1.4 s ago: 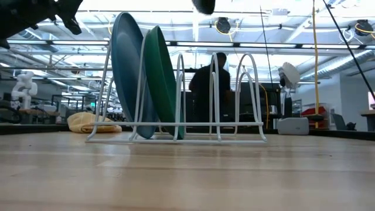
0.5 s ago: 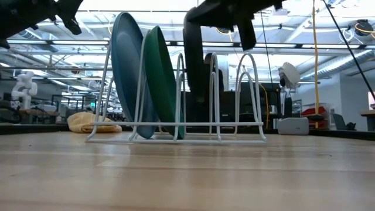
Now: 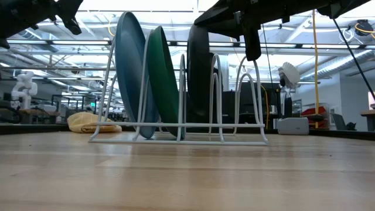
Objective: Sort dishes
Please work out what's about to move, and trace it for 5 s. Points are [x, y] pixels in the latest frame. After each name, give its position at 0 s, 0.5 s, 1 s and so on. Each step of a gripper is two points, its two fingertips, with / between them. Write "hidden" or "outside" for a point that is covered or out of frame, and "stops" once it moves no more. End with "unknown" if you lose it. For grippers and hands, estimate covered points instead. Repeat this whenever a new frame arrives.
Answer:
small black plate: [199, 70] [201, 68] [203, 66] [206, 64] [206, 81] [203, 95] stops
small dark teal plate: hidden hidden hidden hidden hidden hidden hidden hidden hidden [374, 132] [320, 59]
robot's right gripper: [195, 24]/[196, 27] outside/[197, 15] [195, 5]/[203, 20] [195, 13]/[203, 27] [182, 24]/[192, 33] [186, 22]/[196, 27] outside/[223, 2] outside outside outside [331, 34]/[331, 34]

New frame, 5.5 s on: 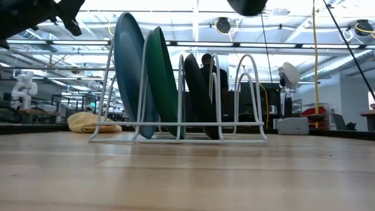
small dark teal plate: [245, 0] [204, 0] [205, 0] [228, 26] [238, 47] [242, 55] [243, 62] [239, 70] [235, 70] [234, 90] [233, 98]
robot's right gripper: outside outside outside outside [237, 11]/[237, 13] [235, 9]/[240, 23] [229, 9]/[235, 23] [220, 12]/[227, 26] [216, 23]/[224, 34] [222, 36]/[230, 43] [213, 5]/[218, 18]

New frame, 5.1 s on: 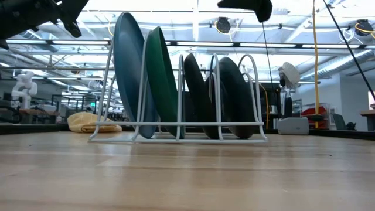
robot's left gripper: outside outside [94, 3]/[94, 3] [96, 16]/[96, 16] [98, 39]/[98, 39] [100, 52]/[100, 52] [101, 63]/[101, 63] stops
robot's right gripper: outside/[217, 6] outside [268, 6]/[268, 6] [298, 20]/[298, 20] [310, 22]/[310, 22] [302, 33]/[302, 33] [306, 38]/[306, 38] stops

